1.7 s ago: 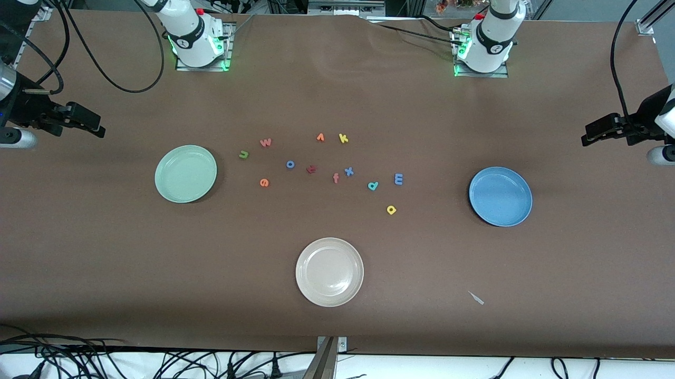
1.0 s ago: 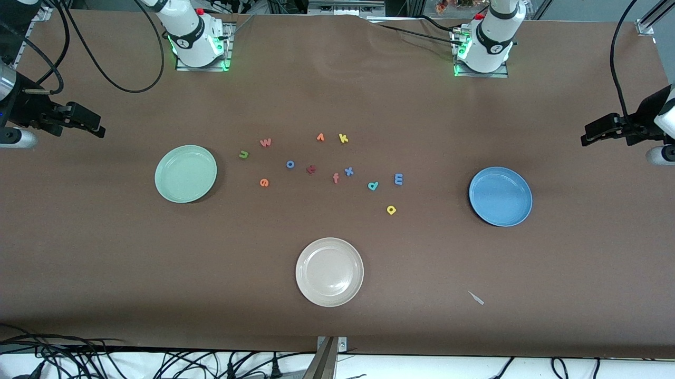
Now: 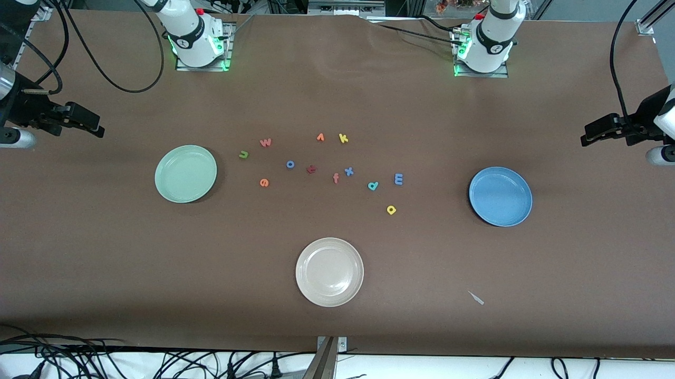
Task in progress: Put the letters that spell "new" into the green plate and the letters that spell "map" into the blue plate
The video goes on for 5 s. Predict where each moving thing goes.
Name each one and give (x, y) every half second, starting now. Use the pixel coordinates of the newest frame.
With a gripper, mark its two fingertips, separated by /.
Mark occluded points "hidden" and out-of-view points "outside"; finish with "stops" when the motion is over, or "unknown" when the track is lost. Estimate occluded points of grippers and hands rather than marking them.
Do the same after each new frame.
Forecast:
robot's left gripper: (583, 142)/(625, 141) (583, 142)/(625, 141) (581, 143)/(623, 142) (567, 152)/(607, 152) (537, 163)/(574, 165) (472, 168)/(506, 174) (416, 168)/(446, 170) (395, 167)/(423, 170) (387, 175)/(412, 178) (387, 177)/(410, 180) (390, 177)/(406, 179)
robot's right gripper: (62, 133)/(101, 134) (66, 127)/(104, 128) (72, 126)/(111, 126) (82, 124)/(118, 128) (105, 133)/(137, 143) (153, 131)/(179, 147) (201, 140)/(222, 157) (223, 140)/(241, 158) (232, 141)/(250, 160) (231, 149)/(252, 164) (234, 153)/(254, 165)

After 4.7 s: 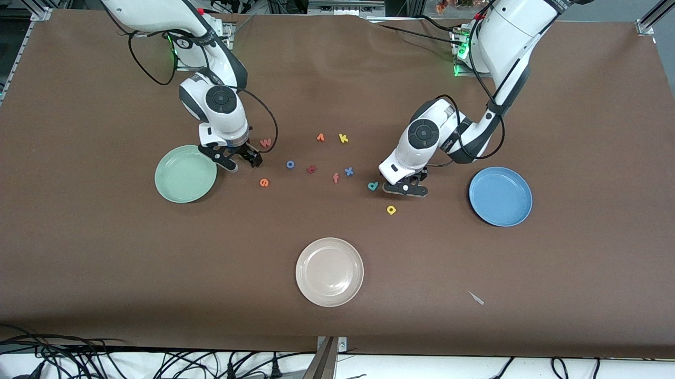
green letter n: hidden hidden hidden hidden hidden (241, 155) hidden hidden hidden hidden (194, 166)
robot's left gripper: (388, 177)/(409, 180) (392, 178)/(405, 179) (395, 179)/(403, 180) (415, 182)/(423, 183) (474, 185)/(482, 189) (502, 185)/(510, 189) (488, 187)/(513, 198) (438, 197)/(466, 199) (387, 201)/(414, 197) (381, 205)/(405, 198) (381, 208)/(400, 201)
robot's right gripper: (232, 152)/(253, 165) (237, 155)/(252, 164) (238, 154)/(250, 162) (236, 150)/(248, 157) (238, 152)/(246, 156) (237, 157)/(244, 160) (222, 161)/(229, 165) (188, 168)/(196, 170) (188, 160)/(210, 166) (228, 144)/(252, 158) (256, 135)/(266, 157)

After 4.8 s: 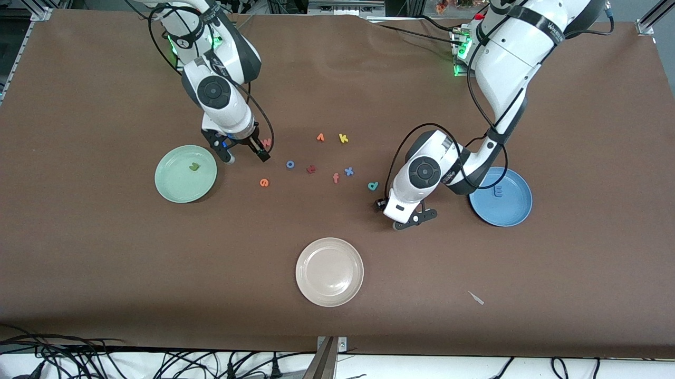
robot's left gripper: (382, 207)/(403, 200) (383, 209)/(398, 203) (386, 209)/(396, 205) (388, 209)/(395, 206) (391, 212)/(398, 209) (425, 210)/(433, 209) (474, 200)/(483, 201) (502, 192)/(510, 196) (490, 191)/(515, 203) (433, 192)/(462, 197) (382, 185)/(409, 185)
robot's right gripper: (249, 136)/(264, 157) (258, 133)/(266, 154) (261, 133)/(268, 151) (266, 142)/(268, 148) (259, 146)/(262, 152) (207, 161)/(213, 167) (174, 172)/(180, 177) (166, 169)/(179, 177) (186, 176)/(210, 187) (219, 178)/(244, 189) (250, 183)/(273, 191)

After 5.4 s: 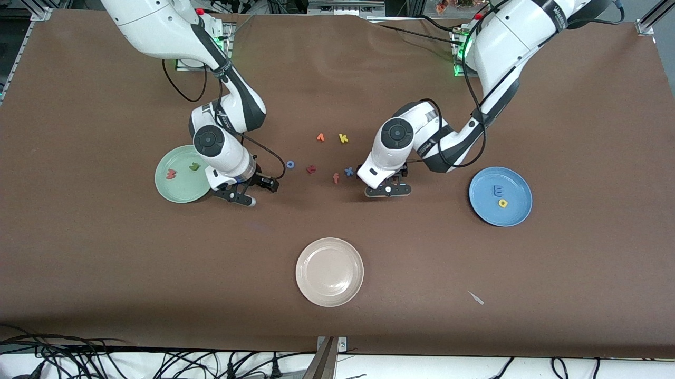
robot's left gripper: (366, 178)/(393, 177) (363, 178)/(388, 178) (365, 183)/(386, 183) (366, 184)/(382, 184) (368, 185)/(378, 185) (368, 185)/(376, 185) (383, 192)/(391, 192) (445, 189)/(454, 190) (492, 186)/(500, 189) (517, 182)/(542, 193) (555, 179)/(586, 187)
robot's right gripper: (253, 184)/(273, 190) (256, 182)/(272, 185) (259, 183)/(267, 185) (230, 187)/(238, 189) (193, 188)/(201, 188) (181, 185)/(190, 186) (174, 184)/(196, 185) (167, 184)/(196, 185) (152, 196)/(185, 197) (116, 184)/(154, 185) (76, 160)/(116, 164)

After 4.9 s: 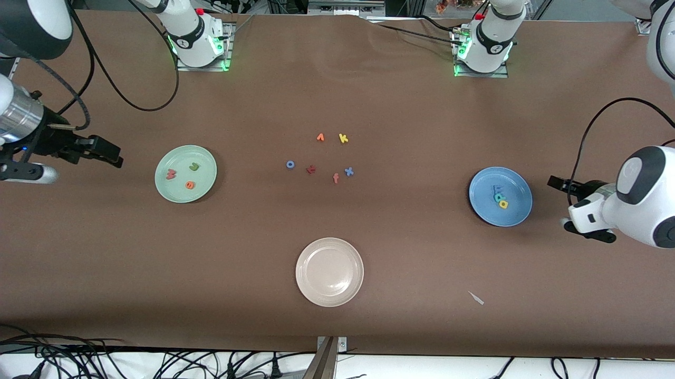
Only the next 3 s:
robot's left gripper: (553, 179)/(583, 188) (569, 176)/(600, 183) (578, 179)/(612, 180) (601, 159)/(644, 158) (579, 144)/(620, 144) stops
robot's right gripper: (80, 160)/(120, 164) (72, 149)/(112, 152) (51, 136)/(91, 137) (57, 125)/(95, 125) (56, 132)/(94, 133) (57, 130)/(96, 131) (50, 135)/(90, 137)

